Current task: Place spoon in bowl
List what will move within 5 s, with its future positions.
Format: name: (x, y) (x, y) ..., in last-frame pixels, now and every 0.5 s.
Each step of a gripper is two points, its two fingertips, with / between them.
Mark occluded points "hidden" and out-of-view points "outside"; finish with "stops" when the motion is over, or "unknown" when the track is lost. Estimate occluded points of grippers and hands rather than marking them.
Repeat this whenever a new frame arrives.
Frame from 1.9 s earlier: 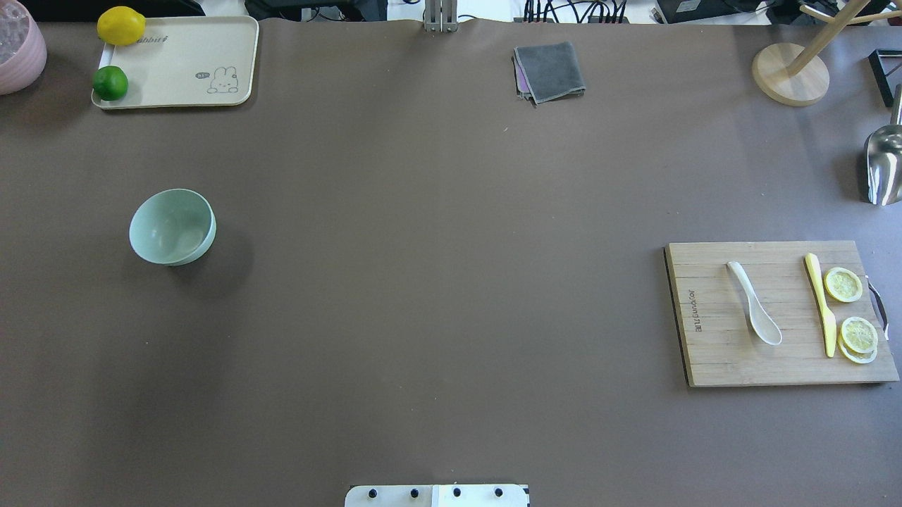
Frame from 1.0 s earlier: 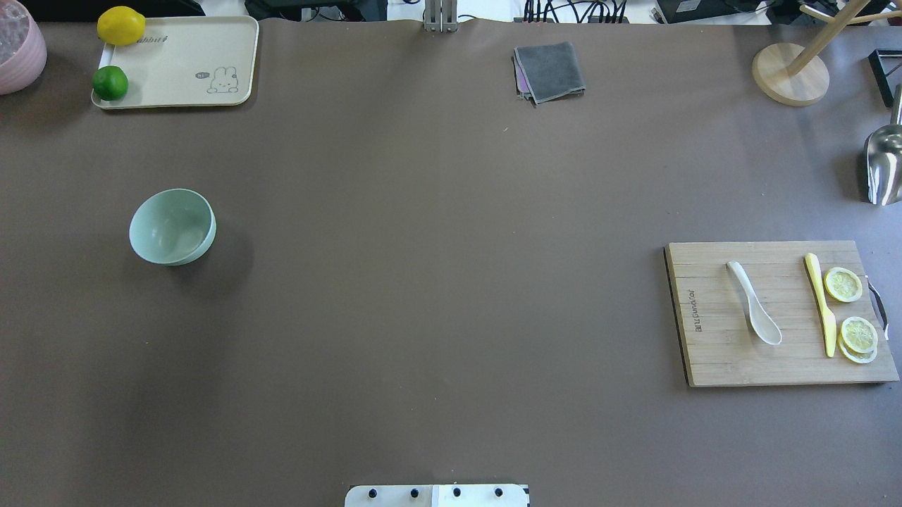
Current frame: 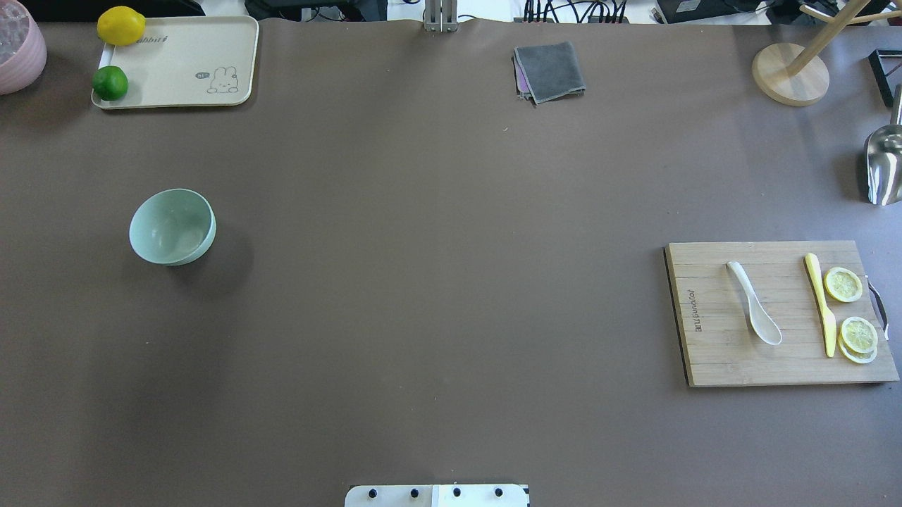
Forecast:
mint green bowl: (172, 227) (172, 227) (172, 227) (172, 227) (172, 227) (172, 227) (172, 230) (172, 233) (230, 210) (352, 236) (397, 250)
robot's left gripper: outside outside outside (21, 187)/(74, 191) (82, 207)/(131, 214) (108, 212)/(151, 221) (121, 219)/(144, 224) (138, 229)/(141, 229) (194, 217)/(196, 217) (311, 246)/(314, 245) (395, 279)/(398, 279)
robot's right gripper: outside outside outside outside (881, 231)/outside (843, 235)/(877, 225) (830, 240)/(866, 228) (830, 238)/(867, 225) (801, 243)/(844, 234) (755, 268)/(800, 259) (726, 277)/(770, 267)

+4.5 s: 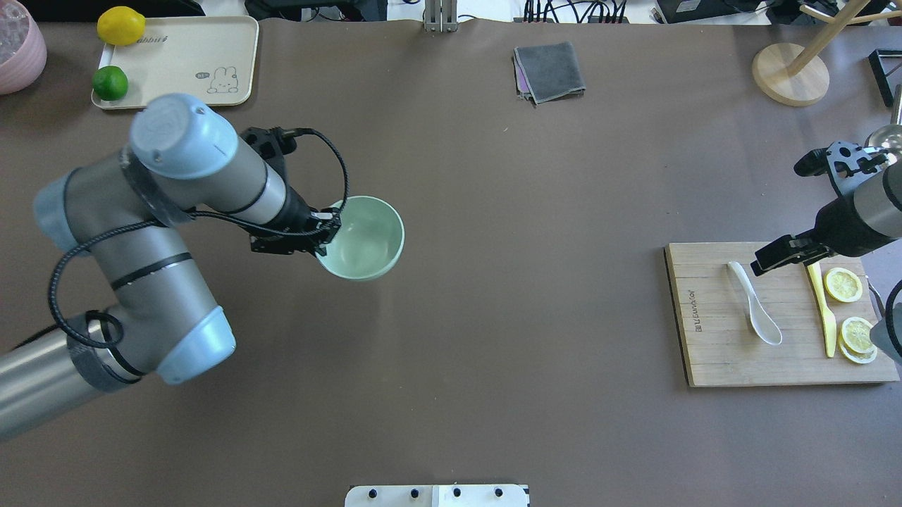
mint green bowl: (359, 238) (399, 251) (439, 263) (457, 272) (455, 277) stops
white soup spoon: (757, 306) (757, 306) (757, 306) (752, 304) (743, 302) (676, 271) (554, 240) (469, 246) (464, 254) (459, 262) (455, 269)
robot's left gripper: (318, 250)/(320, 249) (398, 280)/(401, 279) (415, 283)/(418, 282) (416, 283)/(419, 282) (397, 274)/(432, 263) (315, 233)/(369, 224) (199, 199)/(253, 196) (169, 193)/(224, 192) (170, 193)/(224, 192) (155, 183)/(210, 182) (28, 159)/(84, 169)
robot's right gripper: (753, 270)/(798, 260) (724, 277)/(768, 267) (719, 280)/(757, 270) (729, 284)/(751, 278) (733, 282)/(742, 279) (659, 237)/(669, 237) (543, 198)/(553, 201) (470, 212)/(480, 216) (453, 213)/(480, 222) (524, 188)/(578, 200) (708, 169)/(764, 171)

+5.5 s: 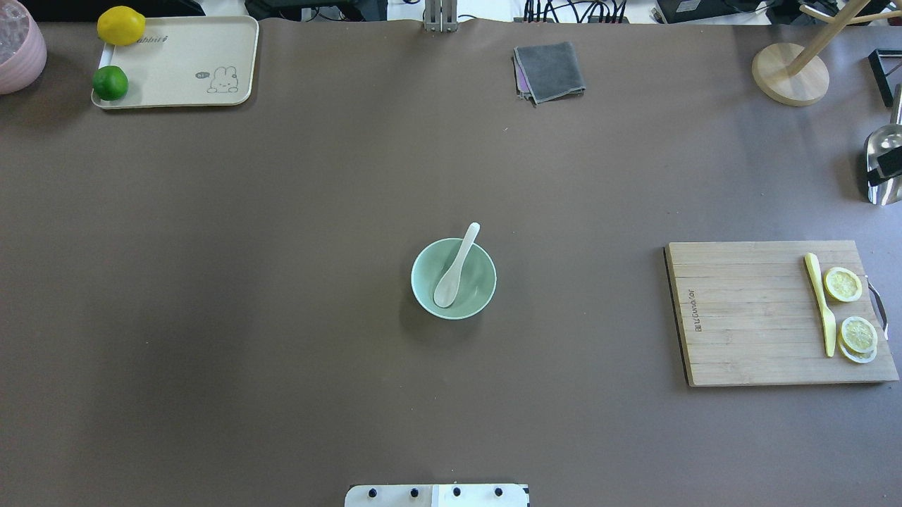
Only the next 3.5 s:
robot's right gripper: (872, 181)/outside outside outside outside outside outside outside outside

